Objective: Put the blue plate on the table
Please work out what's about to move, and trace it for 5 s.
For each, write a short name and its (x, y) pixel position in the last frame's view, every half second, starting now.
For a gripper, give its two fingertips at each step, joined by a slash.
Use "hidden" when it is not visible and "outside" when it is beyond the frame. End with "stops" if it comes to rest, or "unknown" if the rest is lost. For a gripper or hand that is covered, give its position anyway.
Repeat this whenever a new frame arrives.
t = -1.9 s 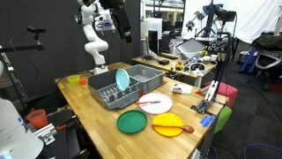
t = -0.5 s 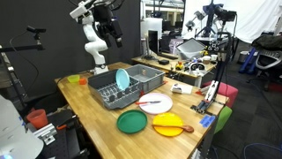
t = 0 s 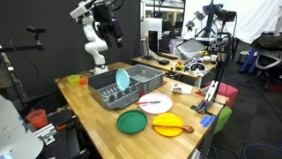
gripper: (121, 46)/(111, 47) (120, 47)/(110, 47) (117, 52)/(106, 54) (118, 55)/(107, 57) (116, 55)/(105, 58) (115, 56)/(105, 62) (115, 54)/(106, 62) (116, 54)/(107, 62) (114, 54)/(105, 63) (115, 57)/(109, 66) (118, 63)/(112, 72)

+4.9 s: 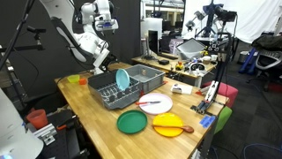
gripper: (118, 63)/(111, 72) (121, 62)/(115, 71) (123, 62)/(117, 71) (122, 62)/(117, 71) (124, 62)/(118, 72) (126, 63)/(120, 72) (127, 63)/(121, 72) (127, 66)/(124, 71) (126, 70)/(125, 71) stops

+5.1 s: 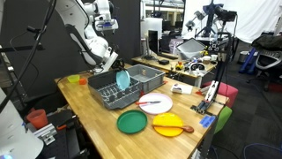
light blue plate: (123, 79) (123, 79) (125, 75) (127, 71) (131, 67) (136, 63) (137, 62) (140, 64) (144, 71) (146, 74) (145, 75)
gripper: (126, 70)/(126, 71) (126, 69)/(126, 70) (127, 65)/(127, 65) (129, 62)/(129, 62) (133, 56)/(133, 57) (140, 53)/(139, 53) (140, 53)/(139, 54) (140, 56)/(140, 57) (148, 69)/(148, 70) (147, 73)/(147, 73) (146, 74)/(146, 74)

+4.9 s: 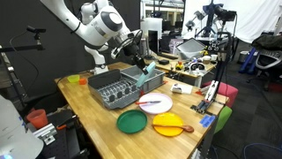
light blue plate: (145, 75) (146, 81) (147, 86) (148, 92) (150, 100) (150, 116) (151, 127) (148, 130) (142, 139) (139, 144) (138, 148)
gripper: (147, 74)/(147, 74) (144, 83)/(144, 83) (144, 99)/(144, 99) (144, 100)/(144, 99) (142, 106)/(143, 105) (133, 129)/(134, 128) (135, 136)/(136, 135) (132, 138)/(133, 137) (125, 148)/(126, 147) outside/(127, 157) outside

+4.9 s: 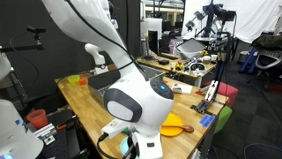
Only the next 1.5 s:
light blue plate: (137, 148) (140, 149) (140, 150) (143, 151)
gripper: outside outside outside outside/(136, 149)

